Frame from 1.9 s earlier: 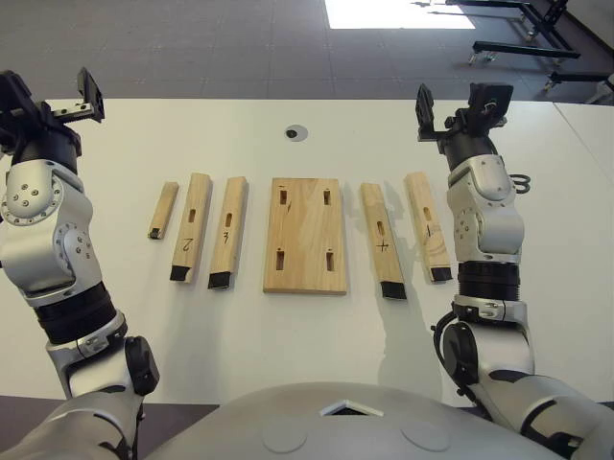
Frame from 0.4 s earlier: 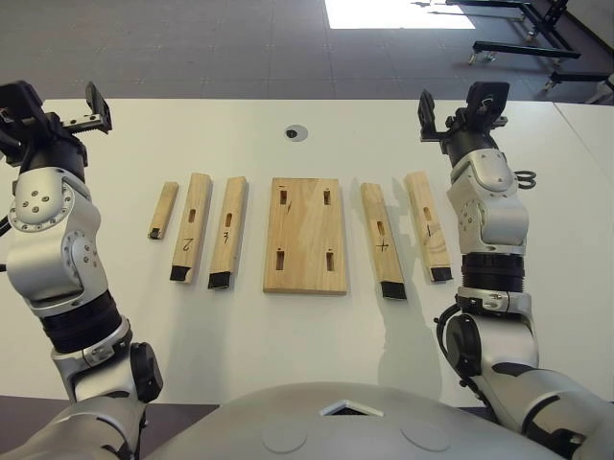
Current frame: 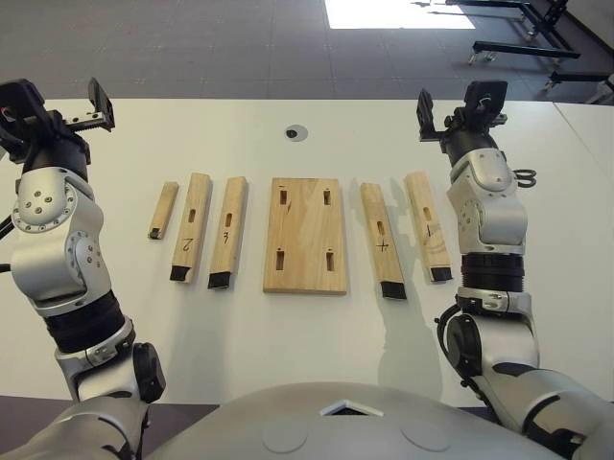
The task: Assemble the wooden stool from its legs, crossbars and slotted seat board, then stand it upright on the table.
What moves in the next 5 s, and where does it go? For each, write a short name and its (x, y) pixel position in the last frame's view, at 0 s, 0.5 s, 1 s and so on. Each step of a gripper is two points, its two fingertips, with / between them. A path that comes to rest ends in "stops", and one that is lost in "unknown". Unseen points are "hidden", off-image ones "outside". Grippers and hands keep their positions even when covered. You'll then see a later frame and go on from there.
short wooden crossbar: hidden (464, 217) (464, 217) (472, 218) (480, 218) (483, 218) (474, 213) stops
left gripper: (17, 84)/(93, 78) (0, 177)/(48, 147) (0, 228)/(43, 196) (0, 240)/(22, 206) (0, 251)/(0, 216) (0, 250)/(0, 214) (0, 230)/(0, 192) (0, 238)/(0, 200) (0, 270)/(5, 233) (0, 292)/(0, 254) (0, 291)/(0, 253)
right gripper: (423, 89)/(483, 89) (457, 103)/(501, 91) (454, 186)/(491, 172) (460, 199)/(485, 187) (466, 213)/(479, 203) (469, 215)/(473, 208) (455, 166)/(457, 160) (453, 161)/(456, 158) (468, 197)/(492, 179) (467, 218)/(500, 190) (462, 221)/(487, 199)

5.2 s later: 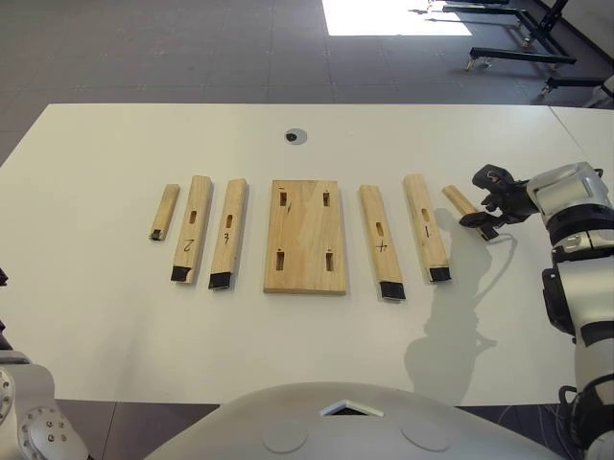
short wooden crossbar: (470, 213) (467, 212) (456, 206) (386, 185) (317, 165) (256, 156) (236, 164) (230, 165) (228, 166) (225, 168) (210, 165)
left gripper: (0, 290)/(0, 252) (0, 286)/(0, 247) (0, 281)/(0, 241) (50, 201)/(74, 163) (99, 120)/(148, 85) (171, 120)/(221, 87) (200, 139)/(241, 106) (206, 145)/(240, 119) (208, 143)/(231, 126) (209, 141)/(222, 133) (194, 138)/(206, 131)
right gripper: (460, 222)/(482, 202) (464, 218)/(474, 207) (449, 211)/(459, 201) (381, 193)/(391, 184) (313, 175)/(323, 167) (253, 170)/(264, 161) (235, 177)/(246, 168) (229, 177)/(241, 167) (226, 178)/(239, 169) (224, 179)/(237, 170) (215, 185)/(244, 164)

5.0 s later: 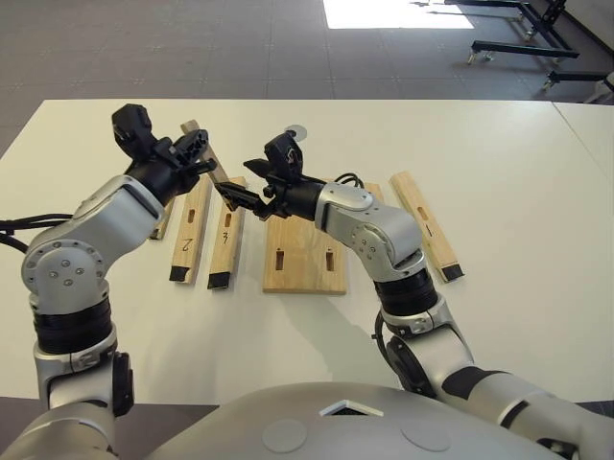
short wooden crossbar: (210, 165) (117, 145) (138, 168) (154, 183) (164, 185) (174, 187) (176, 194) stops
left gripper: (194, 138)/(206, 131) (95, 114)/(109, 109) (116, 142)/(129, 138) (133, 159)/(145, 156) (145, 162)/(157, 159) (156, 164)/(168, 161) (160, 174)/(172, 171) (162, 182)/(174, 179) (159, 195)/(185, 192) (154, 201)/(195, 199) (129, 165)/(181, 162)
right gripper: (215, 185)/(244, 164) (267, 185)/(302, 163) (261, 192)/(295, 165) (256, 198)/(289, 168) (252, 203)/(284, 172) (248, 208)/(279, 176) (246, 212)/(276, 179) (246, 213)/(275, 181) (245, 212)/(274, 180) (244, 210)/(274, 179) (245, 206)/(277, 176)

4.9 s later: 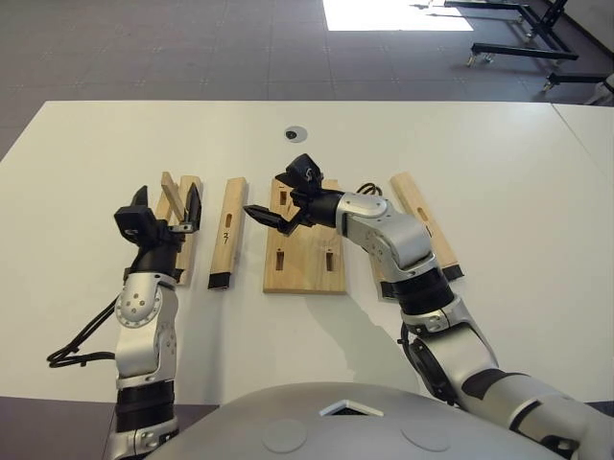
left gripper: (146, 186)/(194, 183) (59, 80)/(131, 76) (77, 75)/(140, 71) (107, 85)/(162, 82) (110, 57)/(172, 56) (102, 59)/(163, 57) (95, 77)/(154, 74) (96, 62)/(157, 59) (113, 109)/(163, 106) (30, 25)/(102, 24) (87, 103)/(158, 105)
right gripper: (244, 208)/(275, 176) (250, 198)/(285, 172) (248, 192)/(287, 172) (247, 189)/(288, 172) (248, 187)/(289, 172) (248, 189)/(289, 172) (242, 197)/(281, 177) (240, 200)/(278, 178) (239, 204)/(277, 181) (240, 199)/(279, 177) (307, 158)/(348, 146)

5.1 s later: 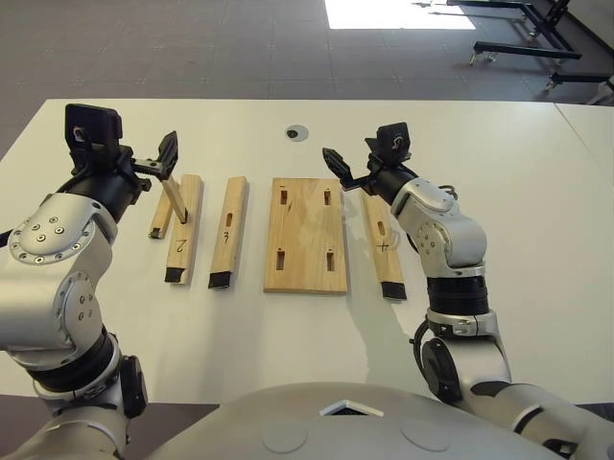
short wooden crossbar: (176, 197) (176, 197) (176, 197) (176, 197) (175, 197) (167, 174) (129, 59) hidden (201, 21) (239, 48) (244, 49)
wooden leg marked 2: (184, 229) (184, 229) (184, 229) (184, 229) (185, 229) (181, 208) (153, 103) (218, 43) (279, 67) (313, 88) (320, 88)
left gripper: (107, 129)/(176, 131) (127, 220)/(194, 226) (149, 249)/(206, 252) (156, 243)/(206, 243) (162, 243)/(196, 243) (165, 225)/(191, 225) (134, 134)/(169, 132) (199, 65)/(233, 61) (259, 115)/(279, 112) (289, 140)/(304, 139) (293, 143)/(308, 143)
right gripper: (323, 149)/(366, 139) (316, 156)/(358, 147) (305, 163)/(346, 153) (299, 168)/(338, 156) (295, 166)/(336, 153) (296, 163)/(336, 151) (303, 149)/(342, 137) (344, 32)/(345, 3) (318, 13)/(358, 0) (297, 12)/(336, 1) (295, 22)/(315, 4)

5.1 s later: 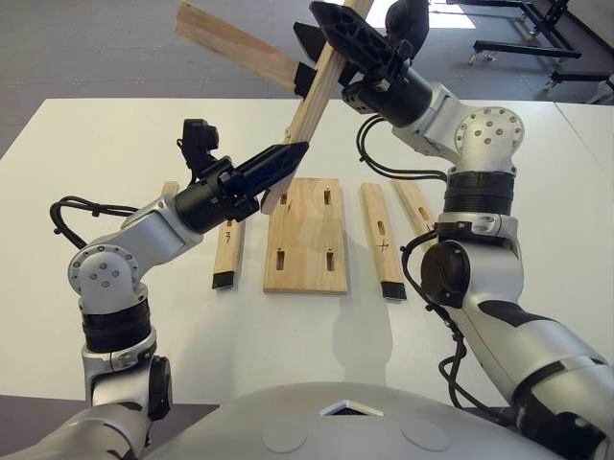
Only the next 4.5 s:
short wooden crossbar: (245, 49) (248, 51) (275, 57) (298, 67) (309, 81) (305, 113) (302, 136) (300, 131) stops
wooden leg marked 2: (321, 88) (324, 90) (342, 89) (358, 86) (365, 83) (360, 109) (355, 129) (353, 126) stops
slotted wooden seat board: (305, 235) (305, 235) (305, 235) (305, 235) (305, 235) (305, 235) (305, 235) (305, 235) (300, 239) (295, 243)
left gripper: (294, 144)/(309, 144) (288, 148)/(312, 151) (268, 175)/(294, 184) (264, 200)/(297, 219) (274, 215)/(325, 244) (278, 223)/(332, 255) (281, 228)/(335, 261) (290, 222)/(336, 259) (294, 216)/(326, 258) (286, 220)/(319, 261)
right gripper: (295, 24)/(311, 5) (296, 29)/(308, 16) (318, 36)/(327, 25) (336, 44)/(339, 40) (342, 52)/(338, 59) (334, 84)/(329, 98) (328, 106)/(323, 124) (326, 102)/(321, 119) (324, 94)/(319, 112) (328, 98)/(323, 114)

